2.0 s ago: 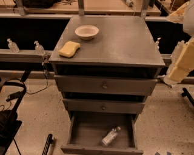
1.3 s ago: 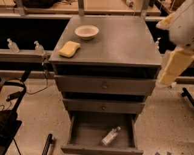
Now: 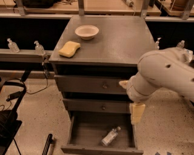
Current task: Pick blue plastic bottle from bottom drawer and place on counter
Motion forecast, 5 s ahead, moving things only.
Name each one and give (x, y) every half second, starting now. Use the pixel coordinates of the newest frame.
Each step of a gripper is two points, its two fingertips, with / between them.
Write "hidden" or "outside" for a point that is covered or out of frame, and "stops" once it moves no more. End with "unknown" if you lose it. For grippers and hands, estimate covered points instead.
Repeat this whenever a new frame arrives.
robot gripper: (119, 83)/(135, 123) (114, 91)/(131, 129) (109, 100)/(128, 134) (104, 106)/(124, 137) (100, 112)/(120, 138) (97, 118)/(118, 140) (96, 119)/(117, 140) (101, 121)/(122, 137) (102, 123)/(124, 135) (105, 126)/(126, 138) (107, 130)/(123, 139)

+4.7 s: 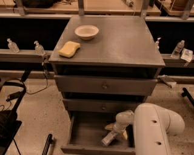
clear plastic bottle with blue label: (110, 137) (111, 137) (111, 136) (110, 132) (114, 129) (120, 127) (126, 123) (129, 120) (128, 117) (125, 109) (118, 110)
robot gripper: (105, 128)/(126, 139) (108, 132)/(121, 139) (108, 130)/(119, 137) (108, 126)/(117, 134) (112, 122)/(120, 132) (119, 120)/(126, 130) (126, 115)/(131, 125) (130, 111)/(135, 121) (129, 107)/(135, 117) (126, 102)/(130, 110) (119, 104)/(123, 108)

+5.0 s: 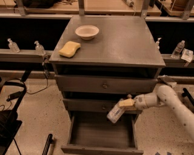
clear plastic bottle with blue label: (118, 110) (118, 110) (117, 110) (127, 113) (129, 114) (131, 111) (130, 104) (130, 97) (129, 90) (129, 85) (129, 84)
robot gripper: (119, 104)/(123, 108) (118, 104)/(122, 108) (117, 103)/(121, 108) (124, 105)/(129, 109) (128, 105)/(132, 109) (130, 103)/(133, 106) (129, 97)/(132, 100) (128, 91)/(131, 92) (128, 84)/(131, 84) (128, 80)/(131, 79) (128, 78)/(131, 77)

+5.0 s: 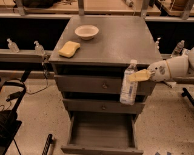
clear plastic bottle with blue label: (129, 84) (131, 78) (131, 69) (131, 59) (131, 48) (130, 42) (129, 38) (128, 35) (127, 33) (126, 33) (125, 34)
robot gripper: (128, 78)/(131, 77) (130, 72)/(133, 71) (131, 64)/(133, 63) (131, 55)/(133, 53) (131, 44)/(133, 42) (129, 38)/(131, 35) (128, 35)/(131, 31) (127, 34)/(130, 28) (126, 34)/(129, 25) (124, 36)/(127, 25) (123, 36)/(126, 25)

